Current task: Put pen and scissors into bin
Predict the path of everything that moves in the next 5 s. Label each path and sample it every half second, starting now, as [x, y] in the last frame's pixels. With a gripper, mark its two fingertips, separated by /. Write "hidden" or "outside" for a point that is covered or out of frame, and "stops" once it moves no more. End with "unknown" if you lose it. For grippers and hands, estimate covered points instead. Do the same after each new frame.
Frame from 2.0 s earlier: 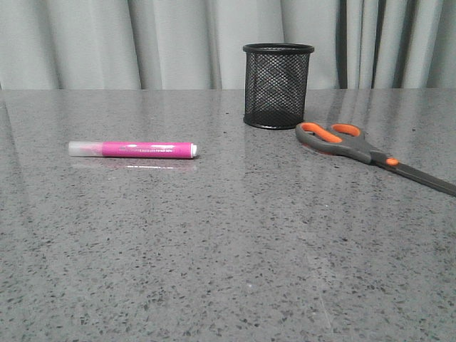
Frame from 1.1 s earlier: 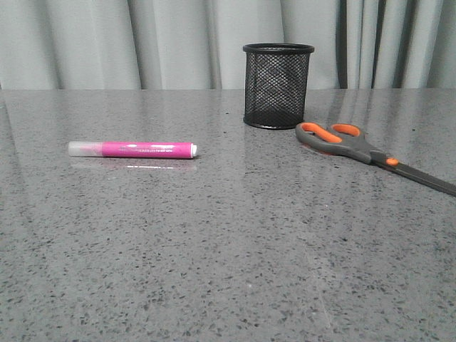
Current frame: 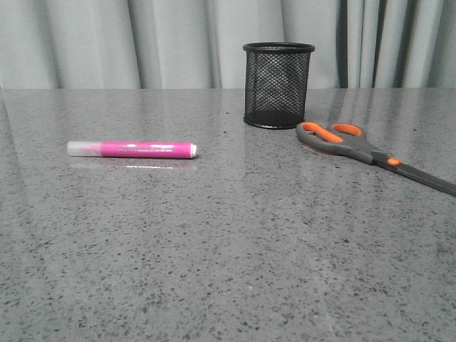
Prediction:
pink pen: [133, 150] [133, 150] [133, 150] [133, 150] [133, 150] [133, 150] [131, 150] [185, 0] [282, 0] [294, 26] [282, 55]
robot's left gripper: outside outside outside [17, 17]/[27, 14] [139, 103]/[136, 116] [166, 141]/[162, 156] [162, 153]/[161, 157] outside outside [318, 6]/[324, 6] outside

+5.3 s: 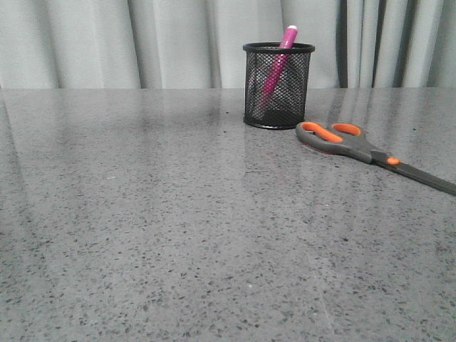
gray and orange scissors: [375, 156] [375, 156] [375, 156] [375, 156] [375, 155] [375, 155] [376, 154] [371, 127] [348, 36] [311, 0] [279, 11]
robot's right gripper: outside outside [448, 66]/outside [382, 128]/[406, 124] [356, 161]/[378, 150] [362, 164]/[384, 153] [362, 169]/[385, 158] [372, 168]/[383, 163] [343, 52]/[357, 49] outside outside

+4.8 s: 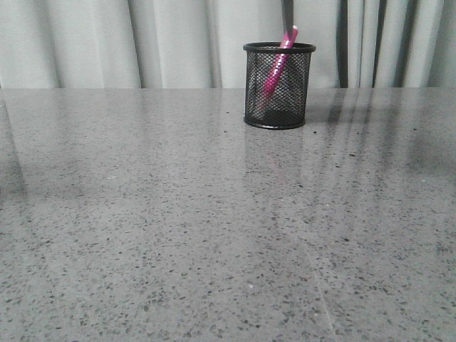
gray and orange scissors: [284, 0] [272, 26] [270, 41] [266, 58] stops
robot's right gripper: outside [266, 16]/[282, 15] [263, 33]/[278, 32] [260, 21]/[285, 20] outside outside stops

